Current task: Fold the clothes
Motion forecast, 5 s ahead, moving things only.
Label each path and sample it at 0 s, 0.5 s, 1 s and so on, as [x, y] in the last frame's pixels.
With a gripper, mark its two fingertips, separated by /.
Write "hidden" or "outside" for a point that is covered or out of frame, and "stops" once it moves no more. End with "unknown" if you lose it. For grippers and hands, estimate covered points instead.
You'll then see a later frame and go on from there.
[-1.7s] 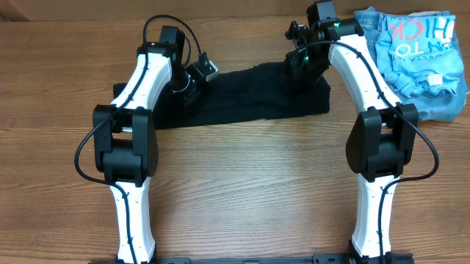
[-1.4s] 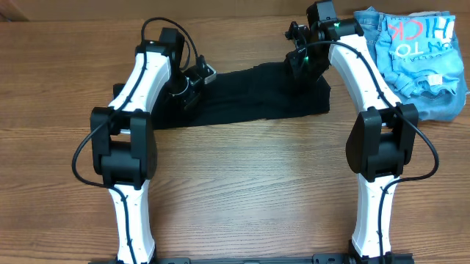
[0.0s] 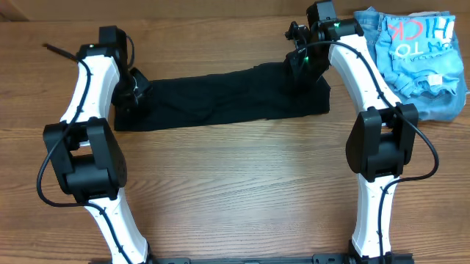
robot's left gripper: [130, 108]/[145, 95] [136, 113]/[145, 101] [139, 98]/[149, 83] [137, 108]/[147, 94] [136, 110]/[145, 97] [139, 106]/[140, 104] [131, 128]/[136, 123] [114, 106]/[135, 94] [126, 113]/[136, 104] [117, 113]/[128, 104] [118, 108]/[128, 102]

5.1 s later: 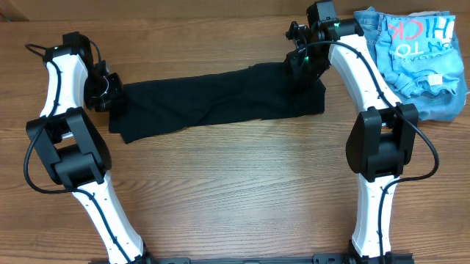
robot's left gripper: [115, 109]/[126, 103] [113, 112]/[125, 107] [113, 112]/[125, 107] [116, 111]/[121, 109] [113, 110]/[123, 105] [117, 110]/[119, 108] [111, 97]/[113, 96] [101, 95]/[115, 88] [111, 97]/[119, 93] [110, 98]/[121, 95] [113, 102]/[123, 99]

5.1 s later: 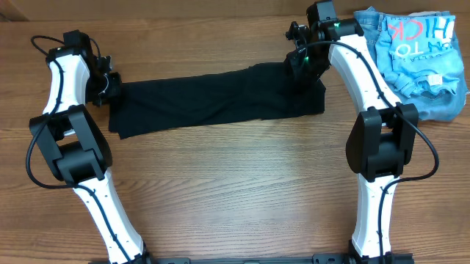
robot's left gripper: [113, 102]/[122, 100] [116, 100]/[121, 99] [112, 88]/[114, 88] [103, 75]/[115, 71] [134, 97]/[141, 95] [127, 95]/[134, 94] [116, 66]/[121, 65] [135, 96]/[140, 94] [131, 87]/[135, 87] [129, 88]/[138, 85] [128, 88]/[139, 85]
robot's right gripper: [289, 75]/[296, 73] [289, 75]/[296, 73] [289, 75]/[296, 73] [286, 81]/[293, 79] [286, 94]/[290, 93] [298, 110]/[302, 108] [301, 70]/[309, 68] [298, 110]/[302, 109] [287, 70]/[292, 67] [235, 109]/[238, 88] [230, 108]/[230, 97]

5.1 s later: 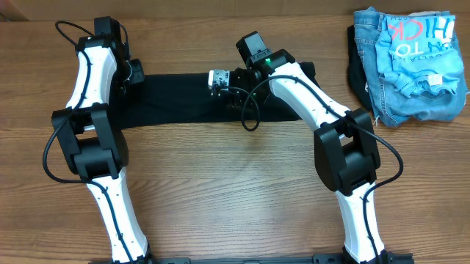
black garment: [216, 96] [216, 96] [216, 96] [216, 96] [214, 98] [214, 98] [208, 98] [200, 97] stops
robot's left gripper: [128, 88]/[139, 85] [128, 89]/[139, 86] [128, 90]/[139, 86] [128, 90]/[140, 87] [127, 90]/[138, 87] [102, 107]/[126, 101] [118, 109]/[118, 108] [64, 87]/[64, 87] [158, 62]/[161, 63] [172, 65]/[184, 65] [141, 72]/[146, 70]
robot's right gripper: [229, 107]/[229, 96] [232, 112]/[232, 110] [228, 105]/[229, 104] [249, 91]/[249, 91] [255, 107]/[255, 107] [255, 95]/[257, 94] [224, 90]/[227, 88] [240, 81]/[241, 80] [279, 80]/[282, 79] [260, 68]/[261, 68] [188, 93]/[188, 93]

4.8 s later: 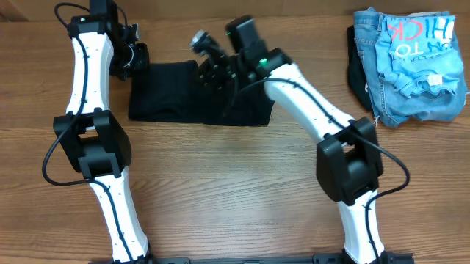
black garment: [201, 95] [201, 95] [201, 95] [193, 95] [179, 87] [214, 96] [224, 99] [224, 97] stops
robot's left gripper: [144, 72]/[149, 71] [139, 70]/[148, 68] [111, 89]/[131, 80] [140, 95]/[140, 95] [119, 58]/[120, 58] [197, 64]/[198, 64] [210, 70]/[211, 71] [211, 81]/[212, 81] [221, 80]/[222, 80] [229, 82]/[232, 82] [239, 71]/[257, 72]
robot's right gripper: [194, 79]/[195, 79] [192, 107]/[192, 107] [224, 65]/[224, 65] [252, 57]/[253, 57] [252, 60]/[252, 60] [257, 63]/[257, 63] [236, 83]/[236, 83] [230, 88]/[230, 88] [228, 86]/[228, 86] [232, 81]/[232, 81] [263, 69]/[263, 69]

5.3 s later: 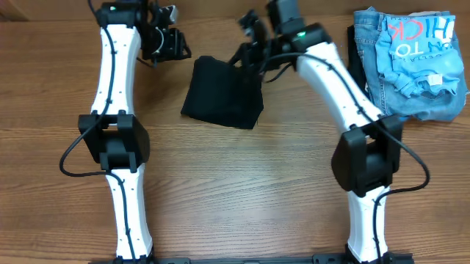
black garment: [224, 93] [224, 93] [224, 93] [224, 93] [225, 94] [225, 93] [225, 93] [225, 93] [248, 95] [263, 97] [261, 99]
robot's left gripper: [177, 56]/[190, 54] [183, 64]/[196, 63] [188, 66]/[199, 66] [186, 34]/[196, 35] [208, 90]/[208, 90] [209, 66]/[214, 66] [185, 83]/[194, 84] [177, 81]/[182, 82] [207, 96]/[212, 97] [209, 95]/[218, 96] [209, 95]/[218, 96]
robot's right gripper: [228, 69]/[228, 69] [239, 110]/[239, 110] [247, 113]/[248, 113] [265, 74]/[265, 74] [256, 77]/[256, 77] [254, 76]/[268, 78] [242, 103]/[269, 101] [242, 98]/[270, 98] [259, 98]/[289, 102] [276, 100]/[307, 106] [285, 105]/[286, 106]

